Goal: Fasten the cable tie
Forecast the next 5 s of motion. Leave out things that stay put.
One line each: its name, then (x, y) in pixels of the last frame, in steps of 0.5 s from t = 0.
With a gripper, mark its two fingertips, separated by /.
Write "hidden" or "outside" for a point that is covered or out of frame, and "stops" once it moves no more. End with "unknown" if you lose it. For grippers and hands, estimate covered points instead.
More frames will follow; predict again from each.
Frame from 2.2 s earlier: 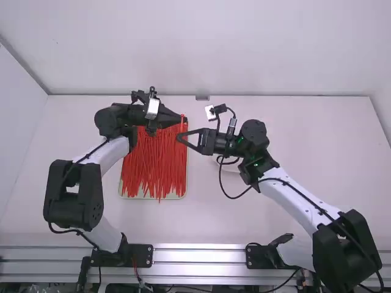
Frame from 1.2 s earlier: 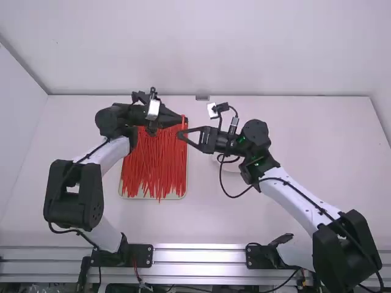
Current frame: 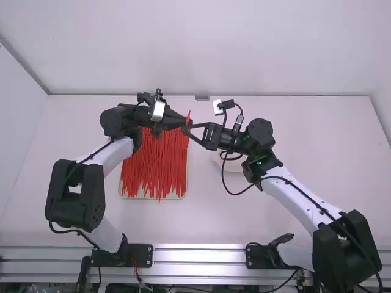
robot's left gripper: (192, 122)/(192, 122) (193, 124)/(193, 124) (194, 124)/(194, 124) (194, 124)/(194, 124) (196, 123)/(196, 123) (196, 125)/(196, 125) (196, 124)/(196, 124) (185, 126)/(185, 126) (186, 129)/(186, 129) (192, 134)/(192, 134) (192, 134)/(192, 134)
robot's right gripper: (183, 129)/(183, 129) (185, 129)/(185, 129) (187, 127)/(187, 127) (188, 126)/(188, 126) (189, 124)/(189, 124) (191, 125)/(191, 125) (191, 125)/(191, 125) (192, 123)/(192, 123) (192, 122)/(192, 122) (189, 123)/(189, 123) (186, 125)/(186, 125)

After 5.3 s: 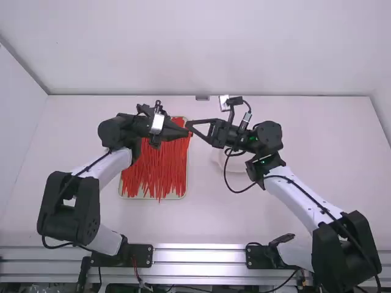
red cable tie: (189, 135) (193, 139) (197, 143) (201, 143) (200, 141) (199, 137) (193, 110) (196, 97) (200, 89) (200, 88) (203, 90)
robot's left gripper: (192, 134)/(192, 134) (192, 142)/(192, 142) (192, 155)/(192, 155) (191, 161)/(191, 161) (191, 161)/(191, 161) (189, 167)/(189, 167) (183, 142)/(183, 142) (184, 126)/(184, 126) (194, 124)/(194, 124) stops
robot's right gripper: (187, 125)/(187, 125) (192, 127)/(192, 127) (206, 119)/(206, 119) (214, 116)/(214, 116) (213, 116)/(213, 116) (225, 110)/(220, 98) (208, 124)/(205, 117) (189, 138)/(189, 123) (188, 123)/(193, 106) (188, 117)/(188, 117) (192, 119)/(192, 119)

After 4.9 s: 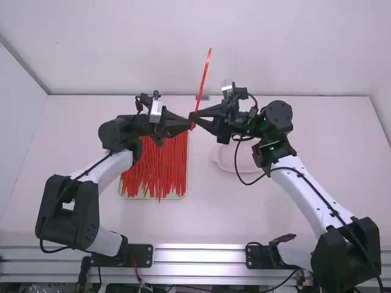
red cable tie: (201, 90) (211, 93) (225, 99) (236, 106) (240, 114) (245, 120) (250, 126) stops
robot's left gripper: (194, 123)/(194, 124) (181, 99)/(182, 127) (161, 97)/(163, 108) (153, 114)/(165, 111) (137, 136)/(157, 131) (136, 153)/(156, 148) (138, 159)/(157, 154) (138, 159)/(157, 154) (142, 157)/(161, 153) (156, 155)/(170, 155) (162, 154)/(172, 156)
robot's right gripper: (190, 118)/(190, 118) (203, 121)/(203, 121) (217, 122)/(217, 122) (227, 127)/(227, 127) (236, 132)/(236, 132) (242, 143)/(242, 143) (244, 146)/(244, 146) stops

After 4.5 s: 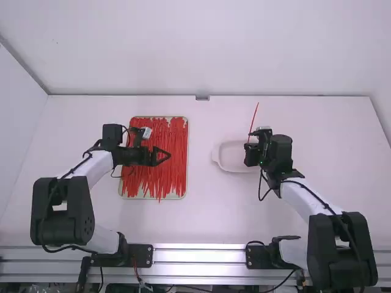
red cable tie: (252, 126) (252, 126) (252, 126) (244, 135) (241, 147) (246, 155) stops
robot's left gripper: (156, 155)/(170, 155) (162, 154)/(172, 156) (162, 153)/(173, 155) (162, 153)/(173, 155) (162, 153)/(173, 155) (162, 153)/(173, 155) (154, 150)/(169, 151) (134, 136)/(155, 136) (121, 133)/(145, 132) (124, 129)/(147, 131) (117, 132)/(135, 134)
robot's right gripper: (245, 145)/(245, 145) (245, 145)/(245, 145) (245, 145)/(245, 145) (244, 145)/(245, 145) (234, 146)/(255, 144) (234, 146)/(255, 144) (234, 147)/(255, 146) (235, 135)/(257, 132) (242, 130)/(266, 127) (259, 124)/(285, 122) (272, 142)/(290, 142)

